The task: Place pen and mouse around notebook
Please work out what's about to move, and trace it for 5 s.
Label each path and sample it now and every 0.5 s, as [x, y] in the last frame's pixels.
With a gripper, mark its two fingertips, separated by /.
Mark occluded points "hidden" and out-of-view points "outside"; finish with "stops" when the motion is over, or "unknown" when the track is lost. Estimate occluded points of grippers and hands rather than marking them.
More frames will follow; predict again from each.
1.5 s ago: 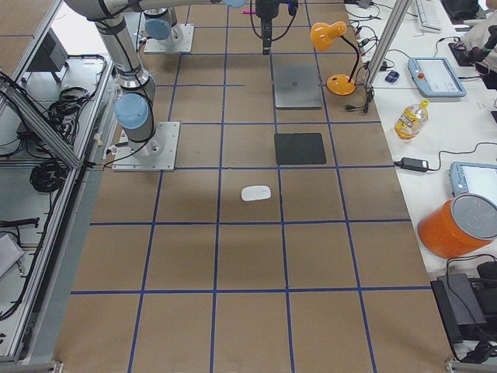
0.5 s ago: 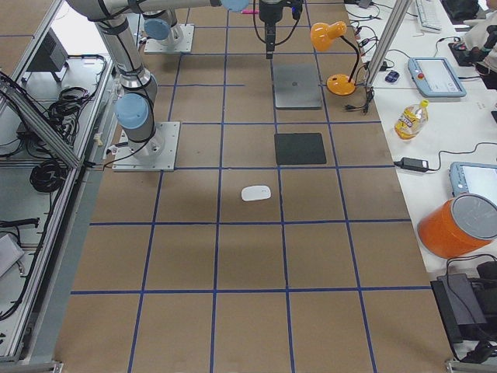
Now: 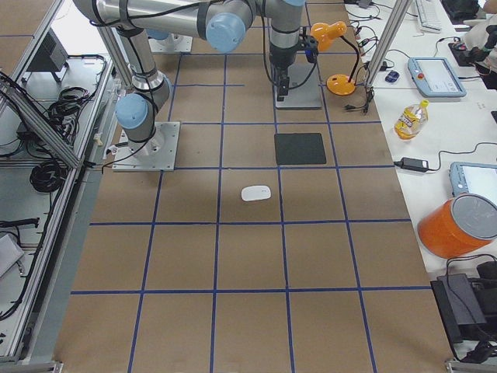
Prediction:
white computer mouse: [256, 193] [256, 193] [256, 193] [256, 193] [256, 193] [256, 192] [257, 191] [259, 189] [269, 178] [281, 163] [294, 148]
pink pen: hidden hidden hidden [252, 12] [252, 12] [252, 12] [252, 12] [252, 12] [257, 11] [264, 11] [271, 10]
robot's left gripper: outside outside outside outside outside/[248, 1] [251, 1]/[250, 9] [252, 5]/[251, 13] [253, 7]/[252, 14] [253, 11]/[253, 13] [255, 8]/[255, 10] [269, 7]/[269, 9]
robot's right gripper: [277, 80]/[281, 99] [278, 128]/[280, 149] [261, 159]/[264, 180] [252, 174]/[256, 194] [251, 182]/[256, 201] [253, 185]/[257, 204] [254, 188]/[256, 201] [256, 187]/[257, 200] [270, 167]/[271, 179] [290, 145]/[291, 156] [296, 139]/[297, 150]

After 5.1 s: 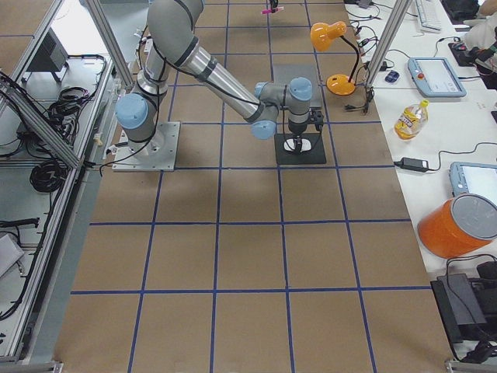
pink pen: [273, 10] [273, 24] [273, 38] [271, 52] [265, 64] [258, 74] [254, 81] stops
robot's left gripper: [272, 10]/[272, 11] [278, 23]/[279, 25] [277, 37]/[279, 38] [272, 50]/[275, 51] [264, 64]/[266, 65] [256, 74]/[259, 75] [254, 80]/[257, 81] [251, 80]/[261, 81] [257, 62]/[272, 69] [269, 35]/[278, 43] [267, 3]/[272, 13]
robot's right gripper: [296, 140]/[297, 151] [295, 133]/[296, 148] [289, 89]/[290, 105] [277, 43]/[279, 59] [273, 39]/[275, 55] stops

